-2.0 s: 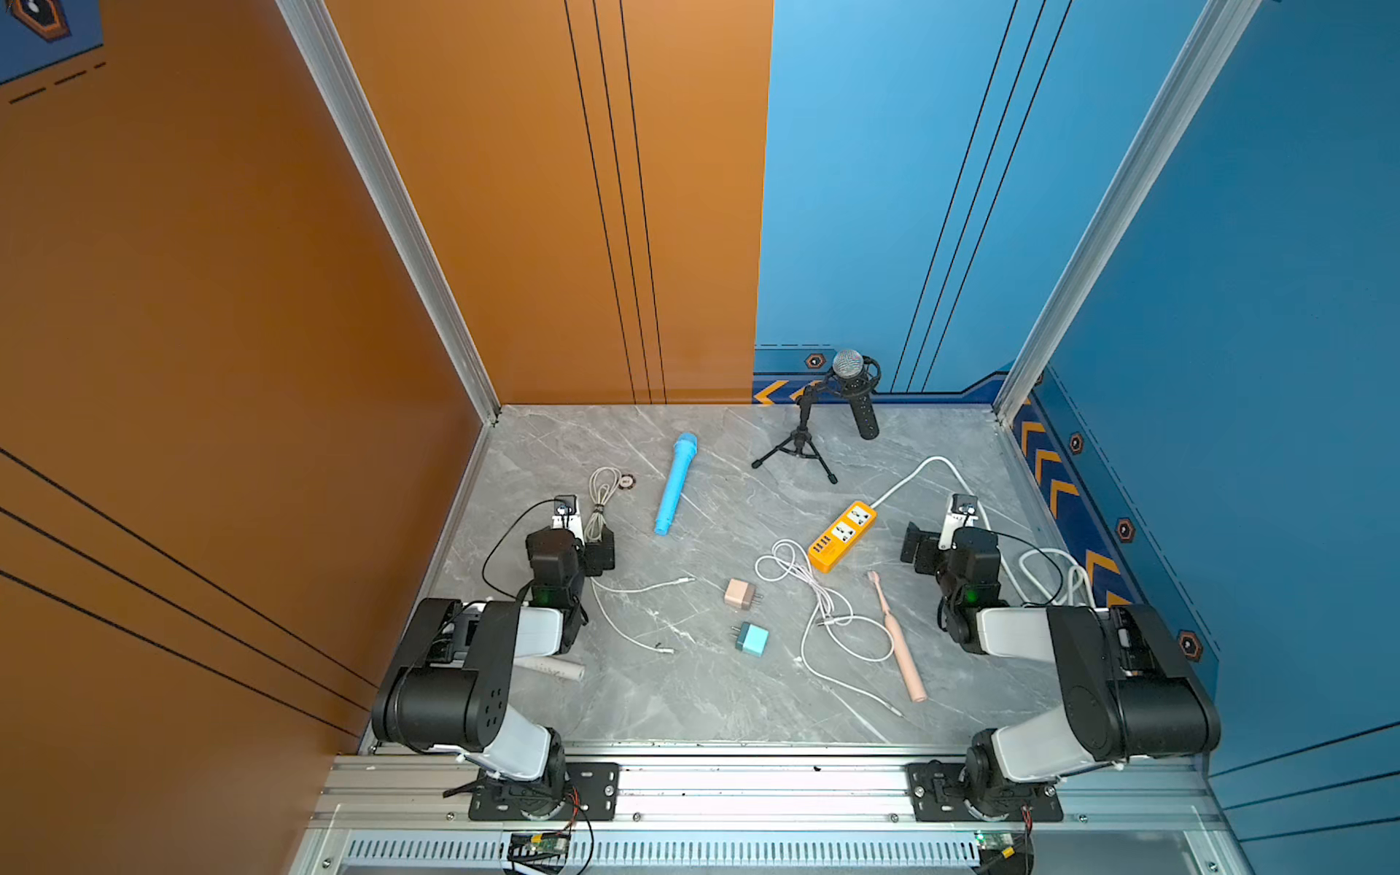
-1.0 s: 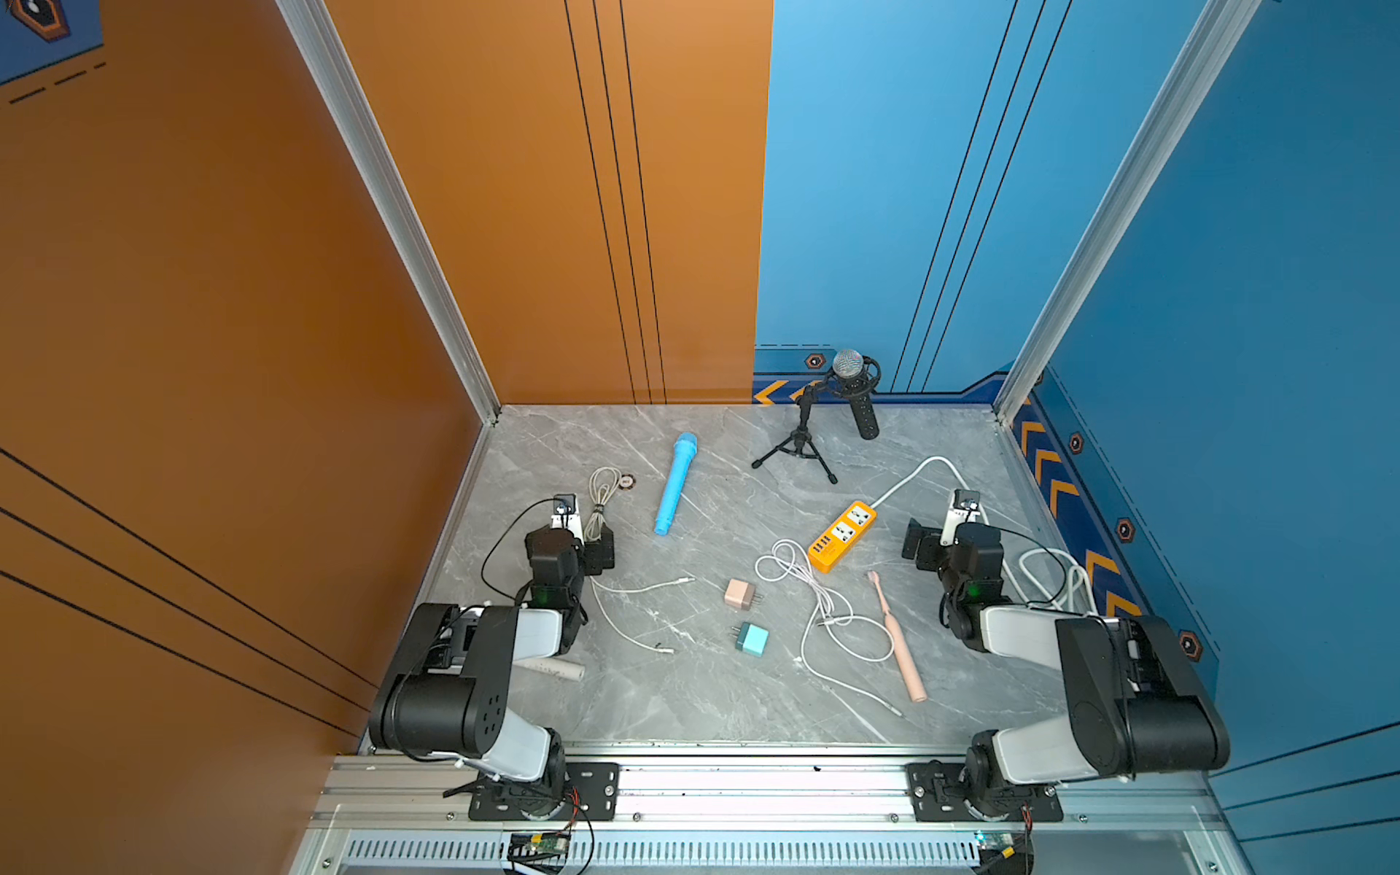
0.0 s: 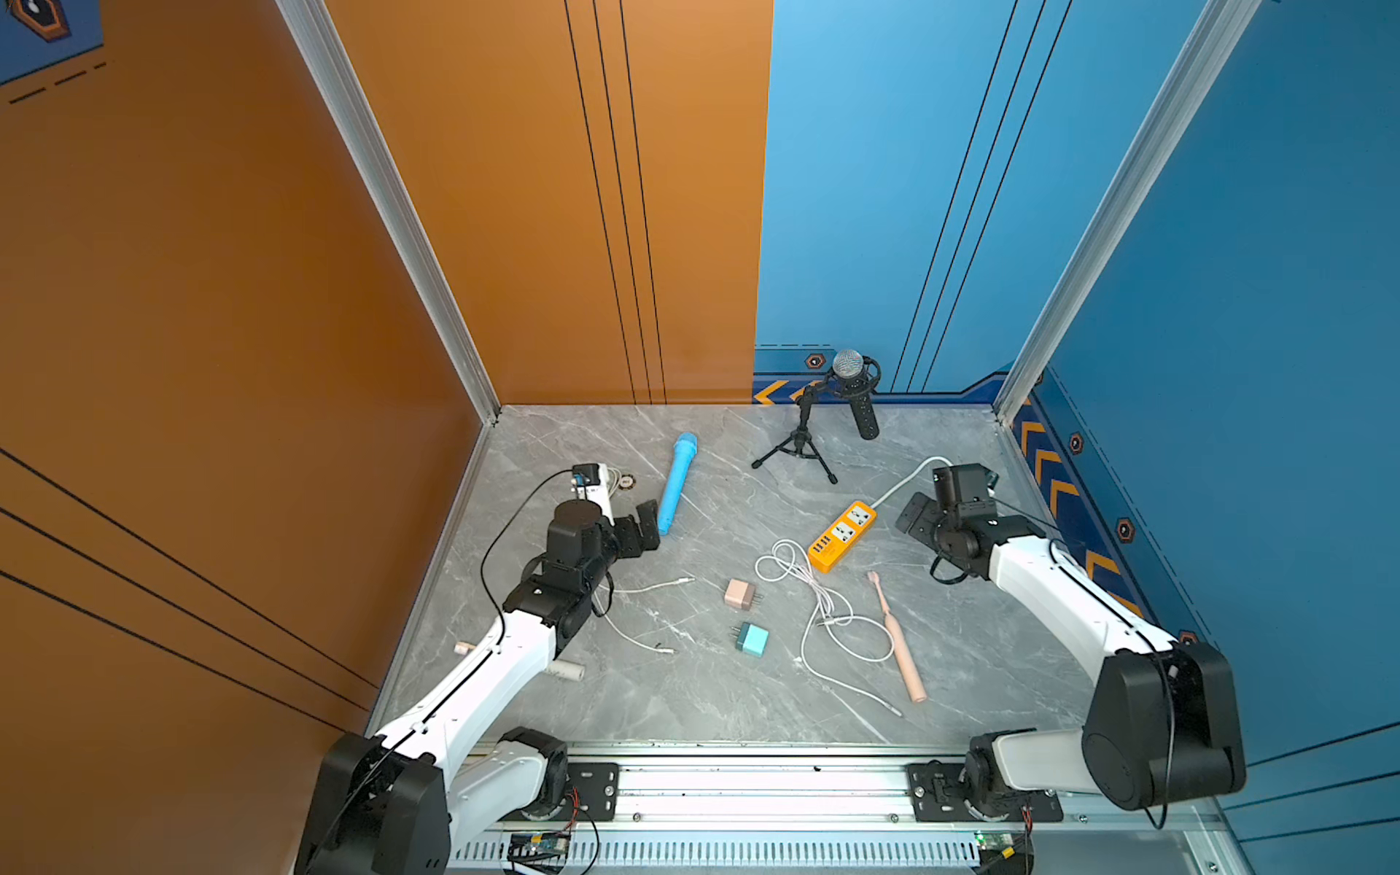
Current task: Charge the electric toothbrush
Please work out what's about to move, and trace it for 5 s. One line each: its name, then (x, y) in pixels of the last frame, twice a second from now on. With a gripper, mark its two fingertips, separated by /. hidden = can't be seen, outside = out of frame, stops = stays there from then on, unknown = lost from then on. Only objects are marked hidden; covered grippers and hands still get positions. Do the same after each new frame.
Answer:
teal charger cube: (752, 639) (752, 639) (752, 639) (752, 639) (752, 639) (752, 639) hidden hidden (756, 639) (776, 604) (803, 589)
robot's left gripper: (604, 509)/(656, 505) (687, 546)/(736, 569) (708, 557)/(753, 588) (701, 572)/(747, 606) (714, 608)/(755, 650) (753, 616)/(783, 663) (755, 618)/(783, 662) (744, 644)/(766, 680) (740, 646)/(754, 666) (754, 619)/(768, 641) (794, 588)/(806, 612)
robot's right gripper: (909, 516)/(958, 547) (828, 515)/(870, 534) (826, 524)/(859, 537) (818, 538)/(844, 543) (819, 541)/(858, 547) (857, 562)/(902, 574) (859, 563)/(904, 577) (858, 564)/(902, 579) (857, 565)/(901, 580) (857, 562)/(892, 581) (818, 575)/(842, 589)

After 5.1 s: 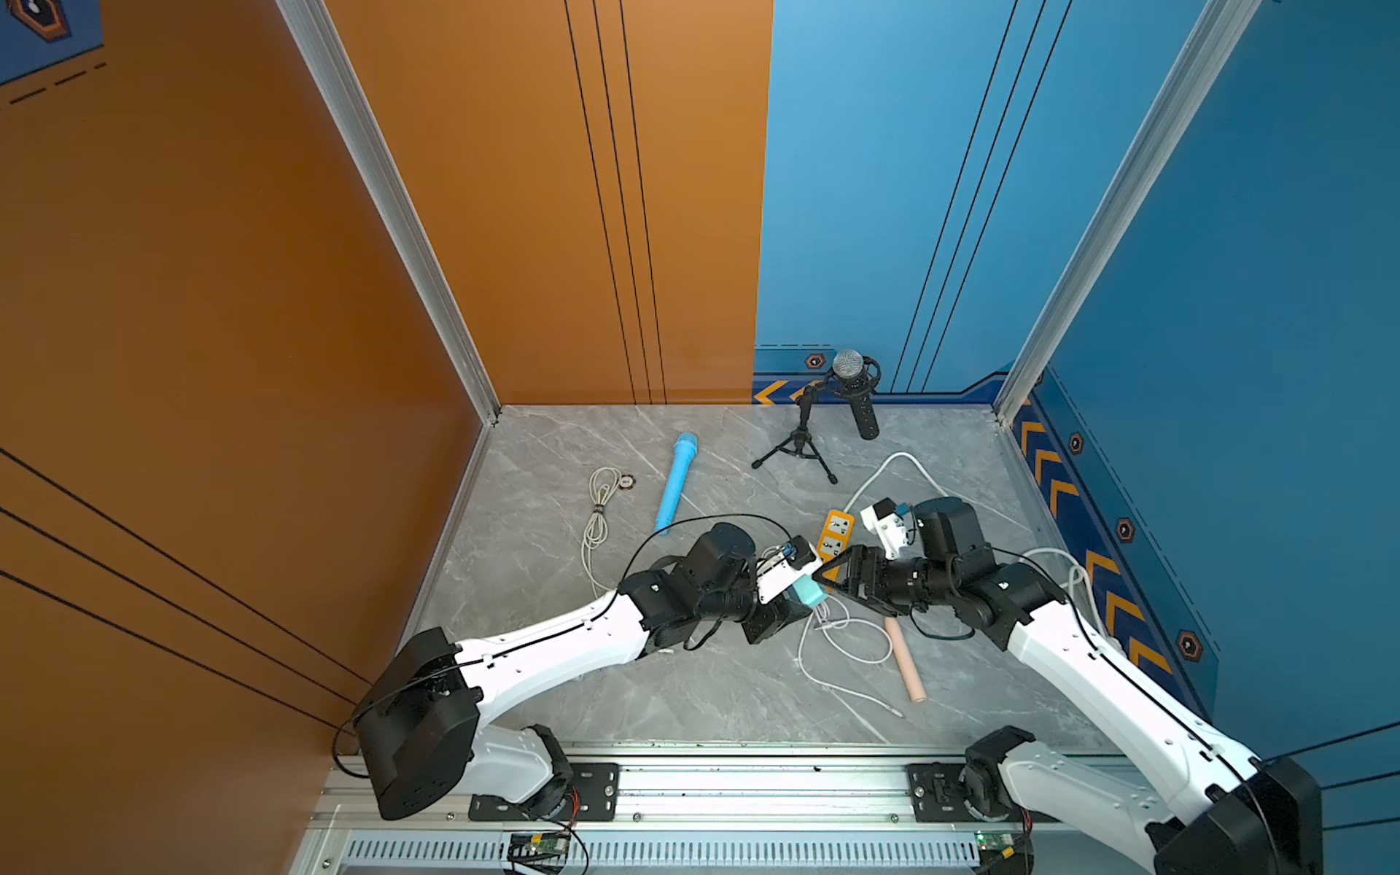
robot's left gripper: (798, 587)/(809, 611) (800, 584)/(811, 609) (798, 570)/(814, 605) (750, 549)/(794, 588) (730, 542)/(780, 569) (722, 542)/(773, 566) (721, 542)/(771, 566) stops
robot's right gripper: (814, 576)/(837, 589) (804, 576)/(818, 583) (808, 565)/(818, 569) (855, 509)/(870, 514) (847, 505)/(860, 509) (844, 506)/(857, 510) (844, 507)/(857, 511) (843, 508)/(857, 512) (842, 510)/(855, 514) (845, 504)/(859, 508) (851, 502)/(864, 506)

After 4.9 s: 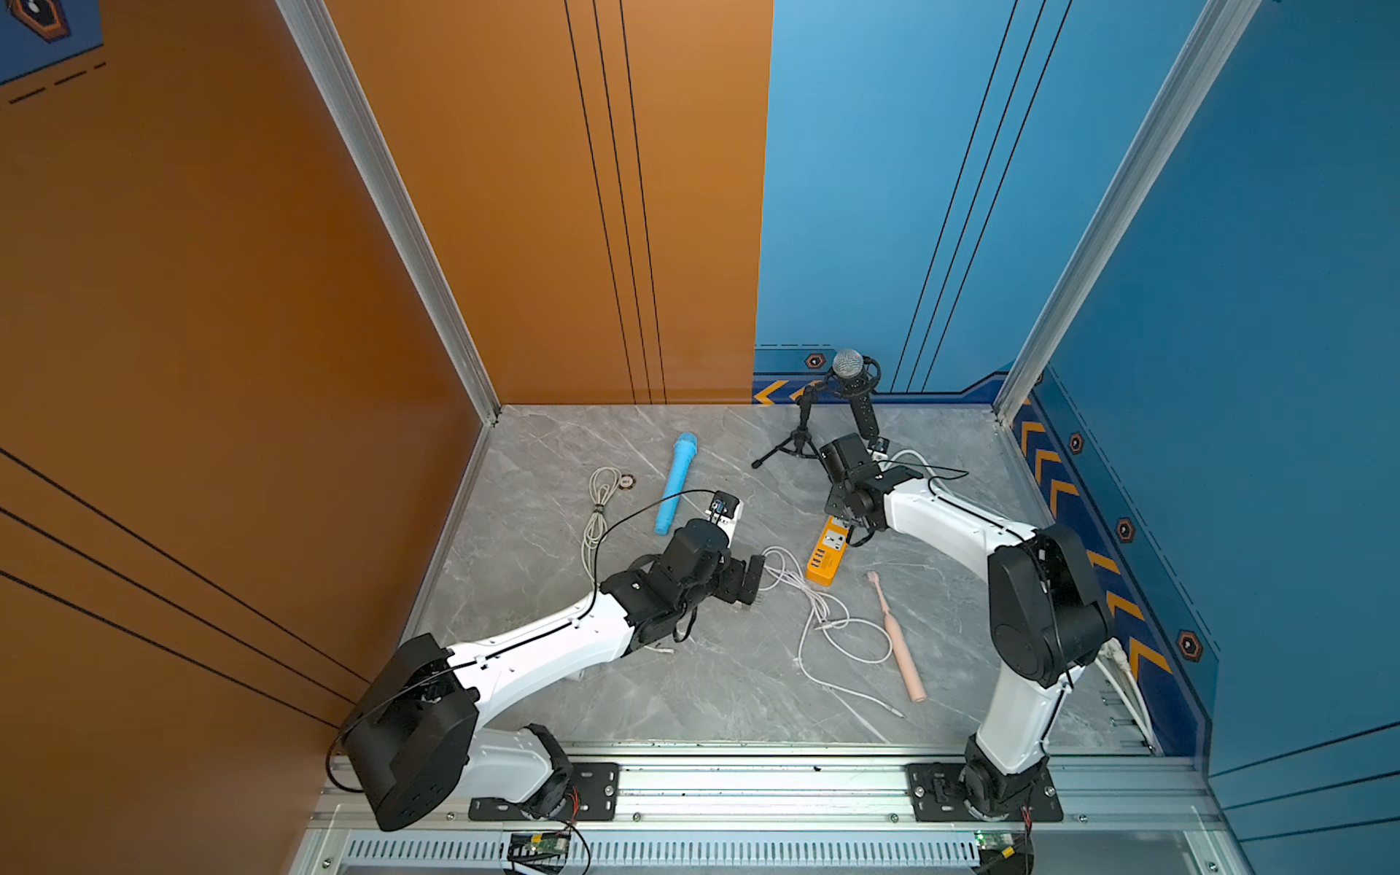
robot's left gripper: (711, 539)/(762, 560) (712, 539)/(763, 561) (714, 540)/(765, 562) (713, 536)/(764, 559) (712, 538)/(763, 560) (705, 542)/(756, 563) (714, 556)/(766, 581) (723, 559)/(774, 588) (721, 557)/(772, 586) (722, 556)/(773, 586) (688, 537)/(743, 561)
robot's right gripper: (850, 502)/(863, 506) (848, 502)/(861, 507) (847, 502)/(860, 507) (837, 510)/(850, 513) (837, 513)/(850, 517) (832, 511)/(864, 519) (857, 593)/(892, 607) (836, 614)/(861, 636) (835, 620)/(847, 632) (839, 619)/(842, 621) (822, 592)/(823, 592)

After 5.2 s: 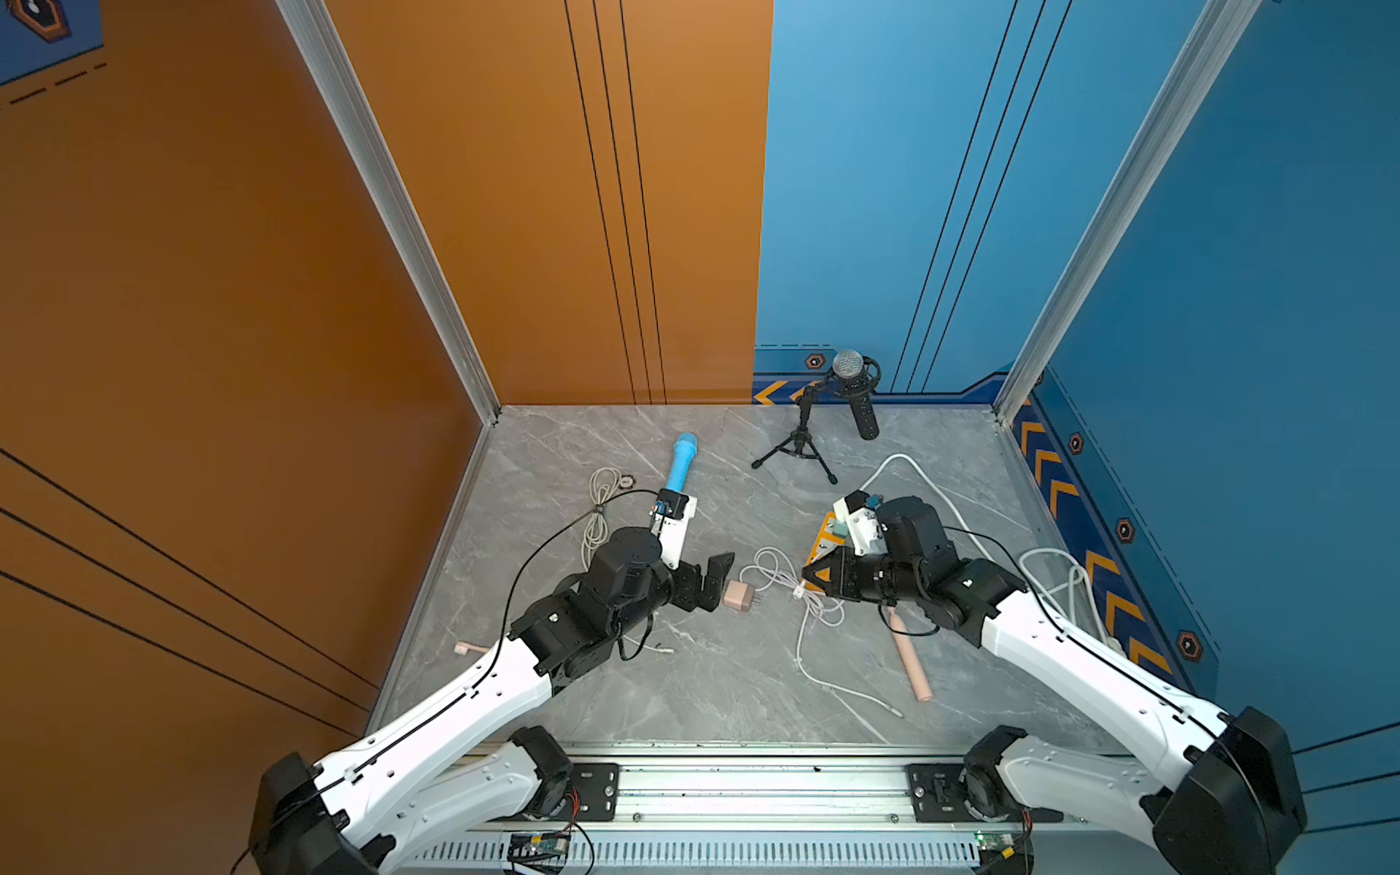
white charging cable: (805, 606) (788, 584) stops
robot's left gripper: (678, 535)/(732, 558) (674, 533)/(722, 556) (711, 556)/(749, 588) (735, 548)/(762, 588) (761, 540)/(776, 566) (766, 536)/(776, 553) stops
robot's right gripper: (803, 573)/(804, 573) (755, 528)/(756, 528) (778, 528)/(779, 529) (788, 525)/(790, 526) (785, 532)/(786, 534) (784, 532)/(786, 534) (784, 532)/(786, 534) (785, 532)/(786, 534) (782, 519)/(793, 531) (775, 518)/(786, 530) (774, 523)/(778, 528)

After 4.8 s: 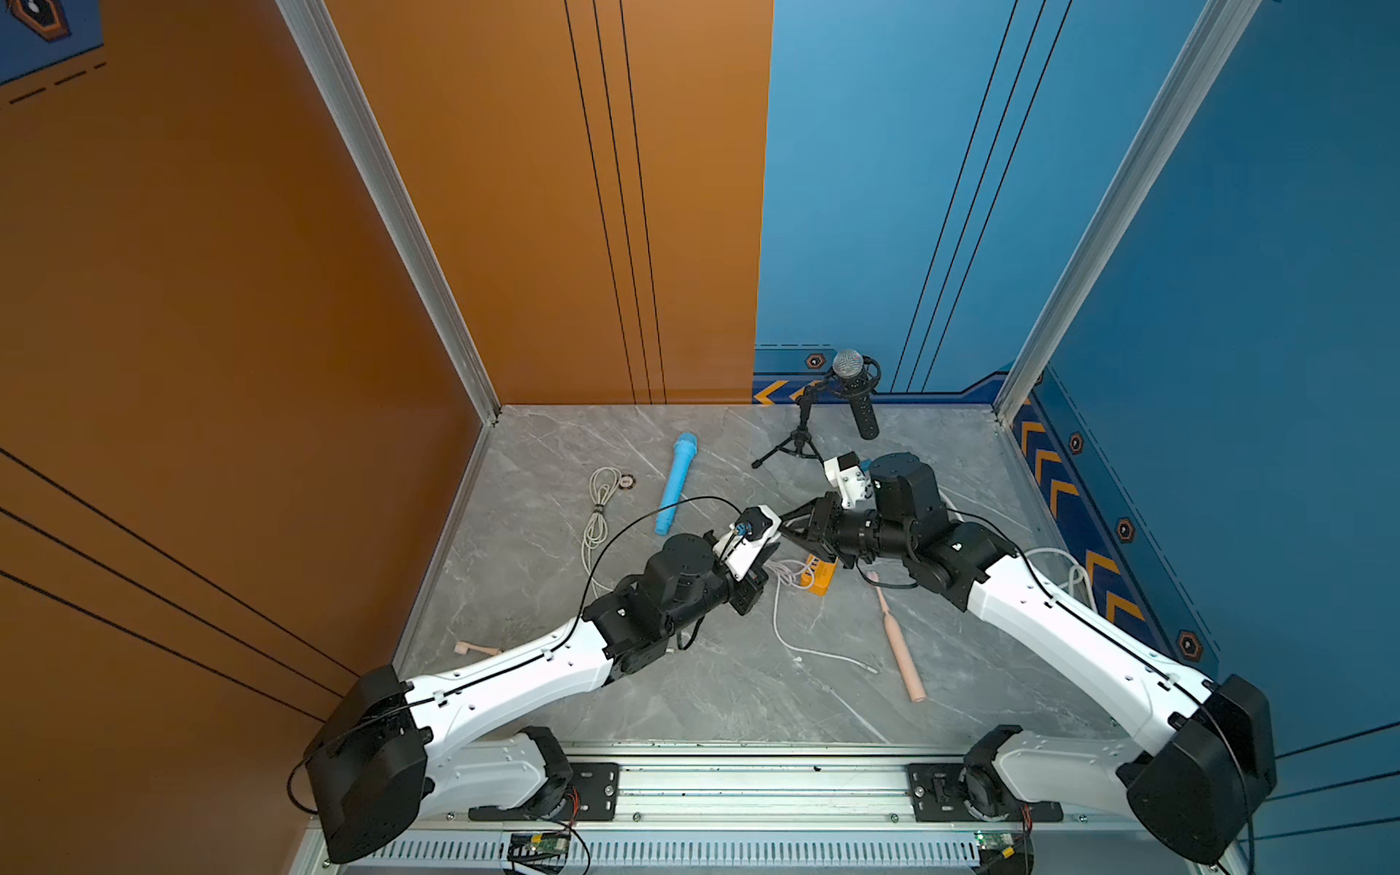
robot's left gripper: (774, 542)/(777, 545) (778, 539)/(781, 542) (740, 526)/(764, 545) (723, 529)/(749, 546) stops
robot's right gripper: (774, 523)/(780, 530) (775, 521)/(776, 522) (828, 493)/(829, 494) (849, 489)/(850, 489) stops

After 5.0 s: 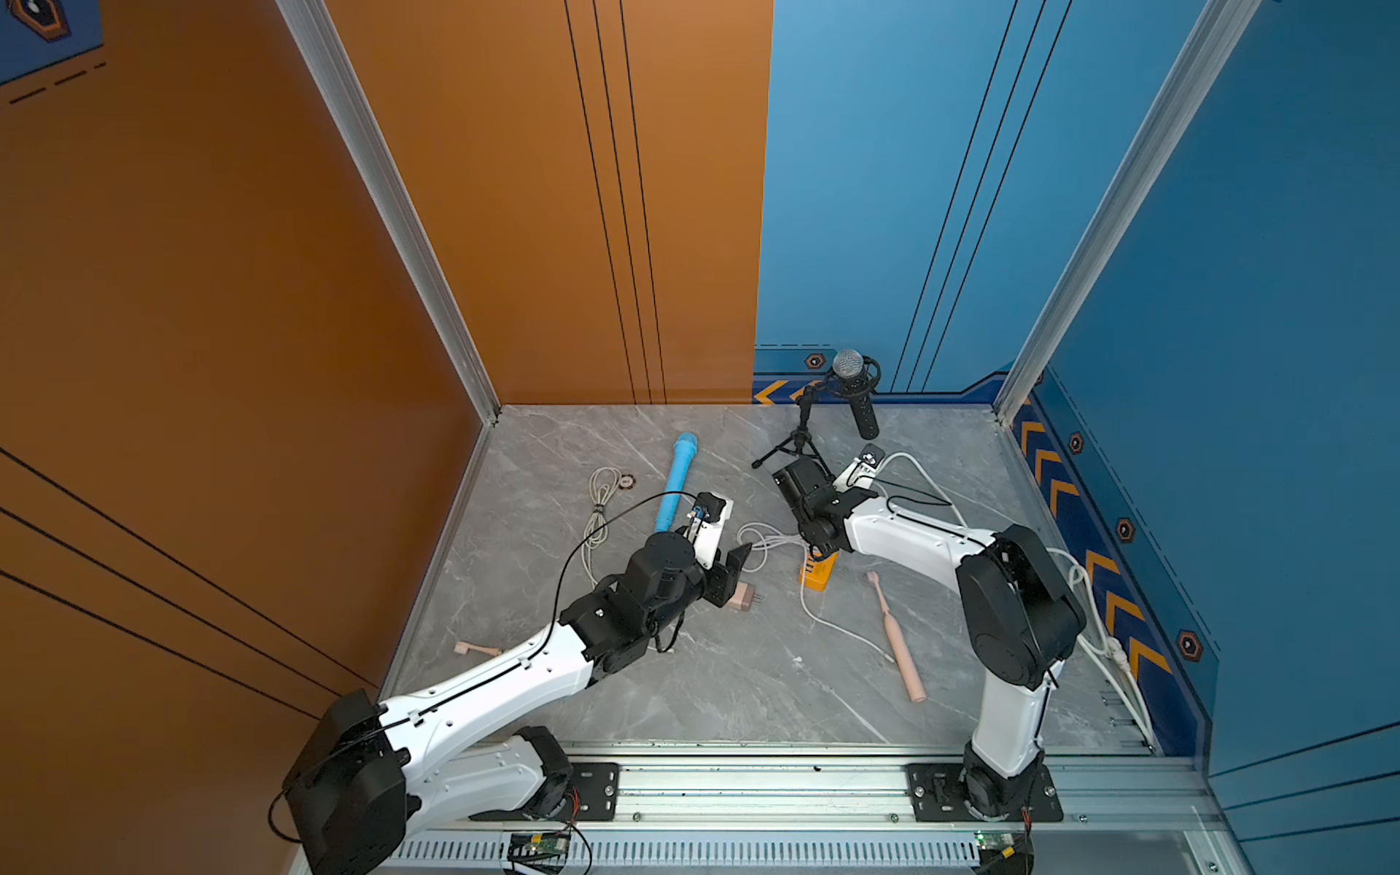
white charging cable: (794, 567) (803, 565) (822, 573) stops
robot's left gripper: (720, 530)/(750, 546) (725, 528)/(757, 551) (790, 543)/(811, 569) (818, 548)/(829, 562) (823, 555)/(828, 561) (834, 554)/(836, 557) (838, 558)/(840, 561) (839, 561)/(841, 564) (837, 562)/(839, 565) (803, 539)/(824, 563) (757, 536)/(788, 559)
robot's right gripper: (854, 491)/(855, 492) (858, 479)/(860, 479) (842, 502)/(843, 503) (830, 525)/(831, 526) (835, 529)/(836, 530) (839, 535)/(840, 536) (838, 528)/(853, 538) (832, 546)/(840, 551) (834, 548)/(836, 549) (858, 534)/(860, 535) (852, 500)/(855, 501)

